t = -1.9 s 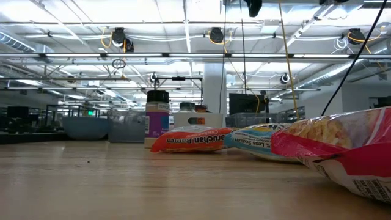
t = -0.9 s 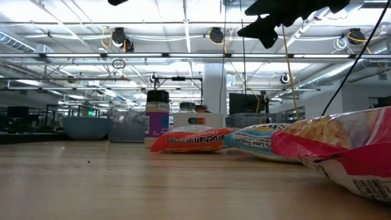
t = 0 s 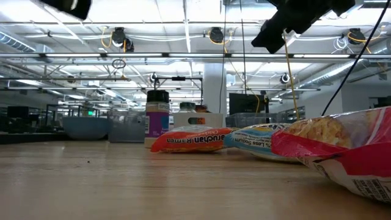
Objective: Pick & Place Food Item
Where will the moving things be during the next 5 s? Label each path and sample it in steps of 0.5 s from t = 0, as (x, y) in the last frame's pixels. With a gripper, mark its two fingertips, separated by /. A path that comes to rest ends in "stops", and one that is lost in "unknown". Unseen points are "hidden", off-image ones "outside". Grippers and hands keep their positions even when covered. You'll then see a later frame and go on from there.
robot's left gripper: outside (118, 57)/(142, 29) (151, 110)/(168, 87) (156, 127)/(176, 103) (119, 126)/(138, 106) (131, 55)/(142, 38) (92, 89)/(92, 73) (111, 121)/(106, 114) (153, 143)/(153, 140) (151, 145)/(154, 147) (141, 147)/(144, 151)
robot's right gripper: (262, 29)/(251, 47) (261, 27)/(250, 44) (261, 28)/(249, 44) (261, 28)/(249, 44) (265, 44)/(255, 61) (233, 34)/(233, 48) (213, 55)/(222, 65) (195, 70)/(206, 80) (200, 69)/(211, 80) (218, 71)/(227, 84) (218, 72)/(227, 85)

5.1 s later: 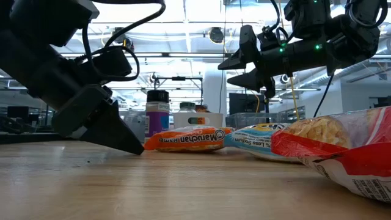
orange ramen packet: (189, 139) (190, 139) (190, 139) (191, 139) (162, 103) (159, 47) (178, 15) (182, 16) (185, 15) (185, 9) (185, 4)
robot's left gripper: (138, 146)/(140, 151) (147, 142)/(153, 146) (155, 143)/(159, 144) (156, 146)/(156, 146) (144, 103)/(144, 102) outside outside outside outside outside outside
robot's right gripper: (218, 72)/(227, 85) (218, 72)/(227, 85) (218, 72)/(227, 85) (218, 72)/(227, 85) (215, 61)/(222, 77) (209, 0)/(213, 19) outside outside outside/(194, 6) outside/(184, 14) outside/(179, 4)

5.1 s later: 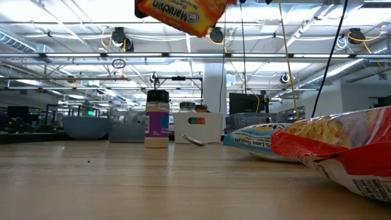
orange ramen packet: (185, 3) (184, 13) (183, 24) (179, 24) (175, 22) (179, 21) (184, 10) (185, 3) stops
robot's right gripper: outside/(179, 3) outside outside outside outside outside outside outside outside stops

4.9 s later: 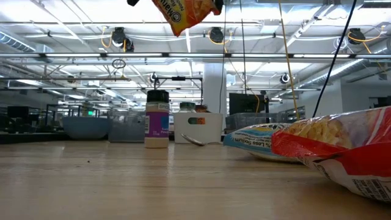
orange ramen packet: (183, 3) (183, 2) (181, 2) (178, 4) (164, 16) (143, 42) (136, 75) (140, 90) (145, 93) (145, 101) (143, 109)
robot's left gripper: outside outside outside outside outside (143, 25)/(143, 25) (137, 61)/(137, 61) (143, 76)/(143, 76) (145, 77)/(145, 77) (148, 85)/(148, 85) (147, 95)/(147, 95)
robot's right gripper: outside outside outside outside outside outside (201, 4)/(207, 21) (204, 16)/(209, 33) (208, 23)/(213, 38) (209, 25)/(214, 40) (210, 28)/(216, 42)

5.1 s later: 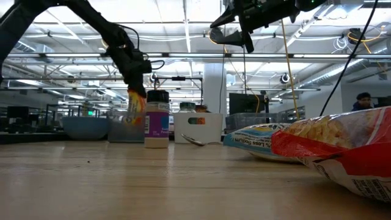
orange ramen packet: (142, 110) (143, 114) (143, 116) (143, 119) stops
robot's left gripper: (147, 96)/(147, 96) (149, 100)/(149, 100) (152, 100)/(152, 100) (150, 102)/(150, 102) (151, 103)/(151, 102) (149, 100)/(150, 98) (152, 69)/(153, 65) (166, 30)/(169, 23) (193, 1)/outside outside outside
robot's right gripper: (210, 29)/(216, 44) (211, 31)/(218, 45) (211, 31)/(218, 45) (211, 31)/(218, 45) (211, 31)/(218, 45) (211, 31)/(218, 45) (211, 31)/(218, 45) (211, 31)/(217, 44) (214, 49)/(219, 64) (225, 22)/(223, 41) (234, 4)/(238, 23)

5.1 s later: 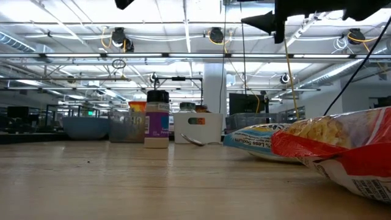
metal spoon: (208, 142) (208, 142) (208, 142) (208, 142) (208, 142) (208, 142) (207, 142) (207, 143) (206, 143) (207, 135) (208, 126)
robot's left gripper: outside (141, 16)/outside outside (156, 3)/outside stops
robot's right gripper: (235, 3)/(240, 22) (207, 13)/(217, 29) (207, 80)/(215, 87) (213, 116)/(218, 119) (216, 142)/(222, 141) (216, 141)/(222, 140) (216, 144)/(221, 143) (217, 149)/(221, 148) (218, 149)/(221, 149) (219, 149)/(219, 149) (216, 133)/(216, 133)

